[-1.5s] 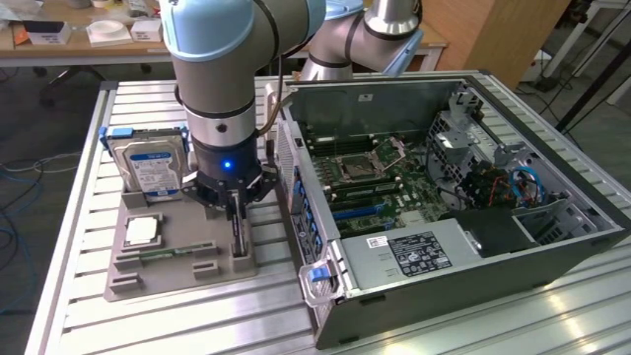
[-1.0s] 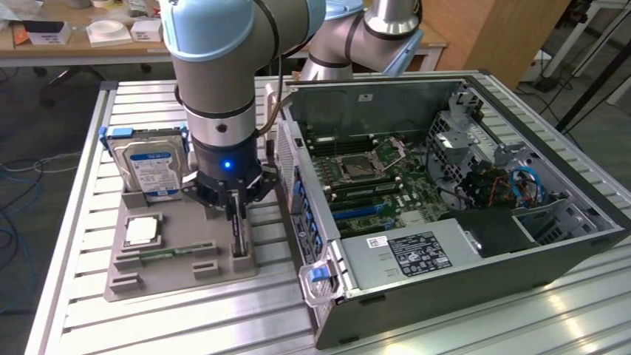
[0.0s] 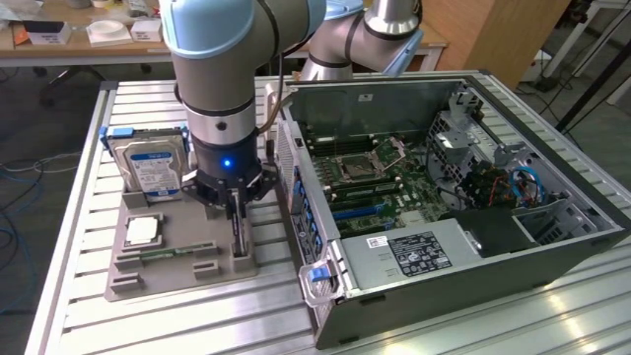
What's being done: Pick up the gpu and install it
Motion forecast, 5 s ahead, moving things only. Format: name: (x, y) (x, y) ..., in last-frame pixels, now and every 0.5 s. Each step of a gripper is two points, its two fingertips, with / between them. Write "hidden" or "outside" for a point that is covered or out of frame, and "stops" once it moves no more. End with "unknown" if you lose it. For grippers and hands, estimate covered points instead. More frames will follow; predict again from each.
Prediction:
graphics card: (236, 217) (236, 214) (236, 212) (235, 210) (235, 208) (235, 205) (235, 203) (235, 203) (235, 202) stops
gripper: (242, 215)/(232, 217) (242, 213)/(231, 215) (242, 211)/(231, 212) (241, 207)/(230, 209) (241, 204)/(230, 205) (241, 201)/(230, 202) (241, 200)/(230, 202) (241, 200)/(230, 202) (241, 200)/(230, 202) (240, 199)/(229, 200) (240, 195)/(229, 196)

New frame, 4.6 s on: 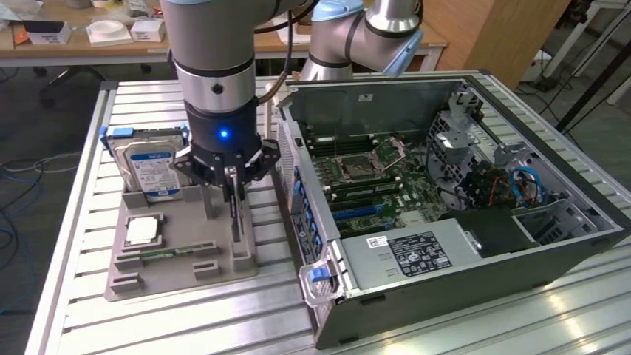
graphics card: (235, 200) (234, 197) (234, 195) (234, 193) (234, 192) (234, 191) (234, 188) (233, 183) (233, 178) (232, 170) (232, 161)
gripper: (240, 198)/(229, 199) (240, 194)/(229, 195) (240, 191)/(228, 192) (240, 191)/(228, 192) (240, 191)/(228, 192) (239, 189)/(228, 190) (239, 185)/(227, 186) (239, 180)/(227, 181) (238, 174)/(226, 176) (238, 167)/(225, 168) (237, 159)/(224, 161)

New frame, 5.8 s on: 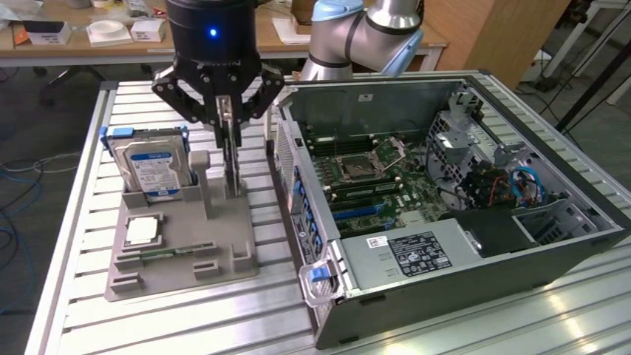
graphics card: (231, 147) (231, 142) (231, 137) (231, 132) (231, 127) (238, 126) (247, 125) (256, 124) (265, 123) (273, 123) (280, 122)
gripper: (236, 144)/(222, 145) (235, 134)/(221, 135) (234, 126)/(220, 127) (234, 125)/(220, 125) (235, 124)/(221, 125) (243, 124)/(229, 125) (253, 123)/(239, 124) (261, 122)/(247, 123) (268, 121)/(255, 122) (275, 121)/(262, 122) (282, 120)/(269, 121)

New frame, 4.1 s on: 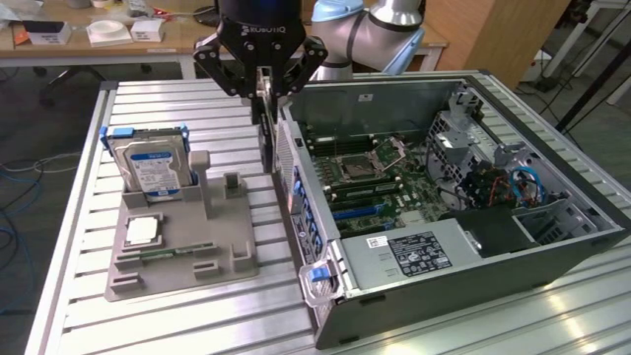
graphics card: (267, 123) (274, 123) (282, 122) (289, 122) (296, 121) (302, 121) (308, 121) (314, 120) (320, 119) (327, 119) (333, 118)
gripper: (270, 121)/(256, 122) (277, 121)/(263, 122) (284, 120)/(271, 121) (291, 120)/(278, 120) (298, 119)/(285, 120) (304, 118)/(291, 119) (309, 118)/(296, 119) (314, 117)/(302, 118) (319, 117)/(307, 118) (325, 117)/(312, 117) (330, 116)/(318, 117)

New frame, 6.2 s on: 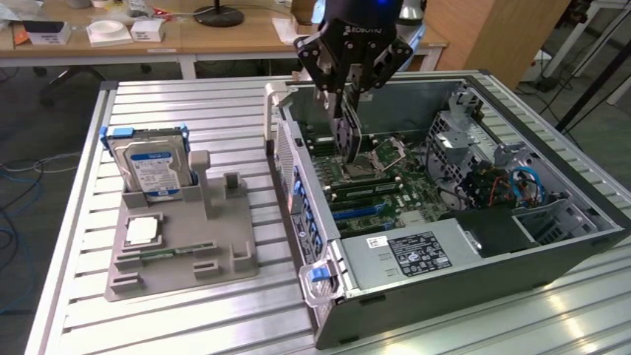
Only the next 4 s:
graphics card: (348, 117) (355, 117) (361, 116) (367, 116) (373, 115) (379, 114) (385, 113) (390, 112) (395, 111)
gripper: (346, 115)/(334, 115) (353, 114)/(341, 115) (359, 113)/(348, 114) (366, 113)/(355, 114) (375, 112)/(364, 113) (381, 111)/(370, 112) (389, 110)/(378, 112) (395, 110)/(385, 111) (401, 109)/(391, 111)

